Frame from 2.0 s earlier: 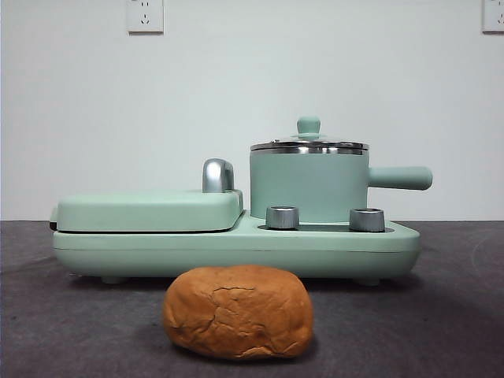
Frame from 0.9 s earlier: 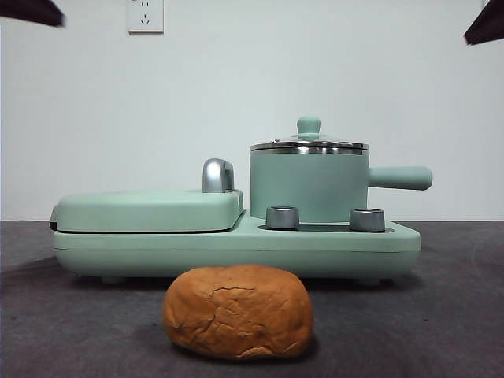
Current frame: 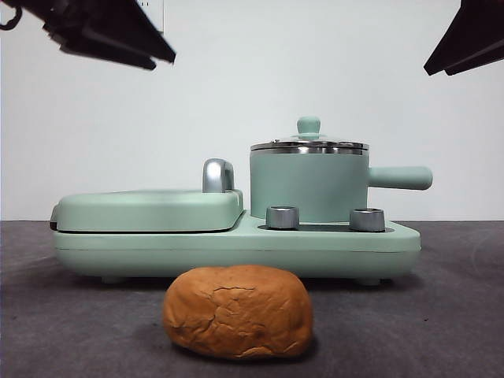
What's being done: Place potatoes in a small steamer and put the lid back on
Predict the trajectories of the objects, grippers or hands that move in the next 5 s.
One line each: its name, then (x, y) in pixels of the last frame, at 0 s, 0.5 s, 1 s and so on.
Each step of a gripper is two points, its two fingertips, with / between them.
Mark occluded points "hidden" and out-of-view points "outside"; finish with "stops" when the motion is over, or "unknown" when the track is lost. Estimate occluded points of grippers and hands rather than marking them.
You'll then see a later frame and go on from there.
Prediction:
glass lid with green knob: (310, 139) (310, 139) (310, 139) (310, 139) (310, 139) (309, 139) (304, 130) (287, 91) (241, 83) (178, 78) (105, 53)
left gripper: (154, 67)/(174, 58) (215, 77)/(239, 72) (277, 97)/(303, 89) (299, 119)/(326, 114) (306, 129)/(328, 124) (318, 129)/(322, 125) (312, 117)/(316, 113) (294, 71)/(298, 67) (249, 62)/(254, 57) (191, 54)/(196, 50) (122, 26)/(127, 22)
right gripper: (426, 71)/(447, 73) (427, 71)/(448, 73) (427, 71)/(448, 73) (426, 71)/(447, 73) (427, 73)/(448, 75) (428, 75)/(450, 77) (426, 75)/(448, 77) (420, 73)/(441, 76) (384, 74)/(406, 80) (334, 102)/(346, 109) (285, 174)/(295, 180)

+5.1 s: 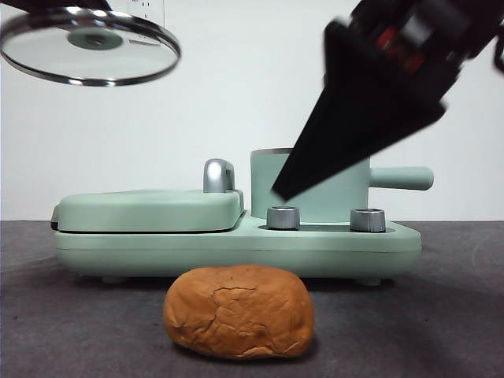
brown potato: (238, 313) (238, 313) (261, 264) (324, 146) (360, 93) (335, 115) (313, 140) (312, 161) hidden hidden hidden
glass lid with green knob: (90, 46) (76, 38) (75, 39) (74, 39) (74, 39) (74, 39) (74, 39) (74, 39) (74, 40) (87, 47) (141, 54)
left gripper: (107, 20)/(113, 16) (90, 10)/(95, 6) (88, 11)/(94, 7) (88, 11)/(94, 7) (88, 11)/(94, 7) (88, 11)/(94, 7) (88, 11)/(94, 7) (88, 11)/(94, 7) (88, 11)/(94, 7) (104, 19)/(109, 15) (157, 27)/(162, 23)
right gripper: (275, 191)/(285, 198) (251, 294)/(270, 290) (266, 266)/(305, 253) (320, 135)/(369, 125) (352, 83)/(394, 78) (327, 108)/(362, 104) (304, 134)/(334, 131) (299, 145)/(329, 144) (322, 83)/(358, 91) (392, 34)/(432, 51) outside

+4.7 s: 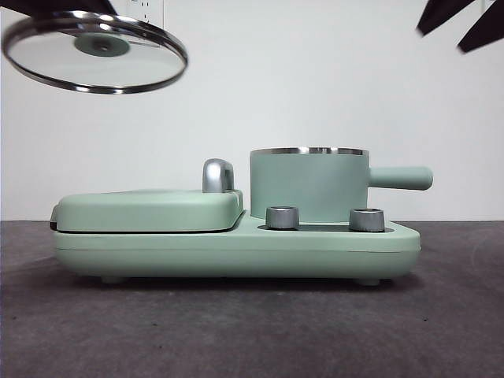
glass lid with green knob: (95, 52) (170, 57) (236, 91) (282, 112) (300, 116) (306, 123) (310, 132) (310, 139) stops
left gripper: (114, 24)/(120, 20) (184, 30)/(189, 26) (245, 70)/(250, 65) (290, 94)/(294, 90) (309, 100)/(313, 96) (314, 108)/(318, 104) (318, 118)/(322, 114) (319, 128)/(323, 124) stops

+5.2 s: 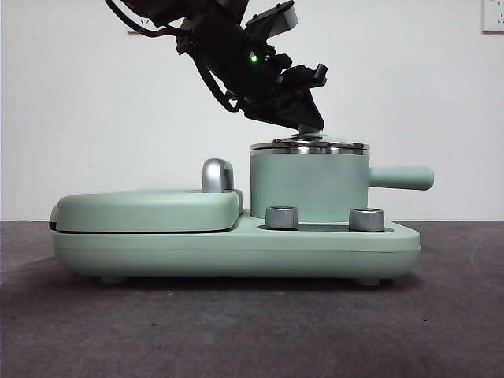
left gripper: (320, 129)/(324, 125) (319, 130)/(324, 126) (297, 116)/(326, 111) (260, 81)/(291, 64) (169, 88)/(201, 65) (73, 96)/(110, 66) (30, 98)/(69, 64) outside outside outside outside
right gripper: outside outside outside outside outside outside (483, 36)/(492, 42) (474, 48)/(485, 54) (472, 44)/(480, 50) stops

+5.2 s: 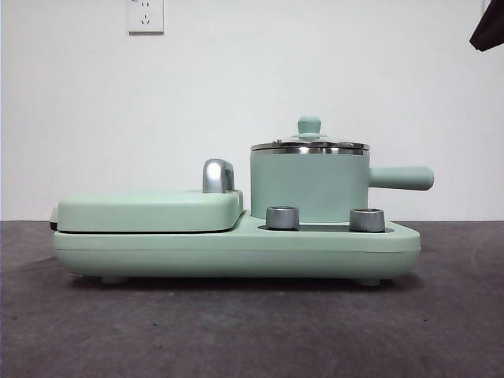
right gripper: (472, 44)/(480, 50) (484, 26)/(491, 33) outside outside outside outside outside outside outside outside outside

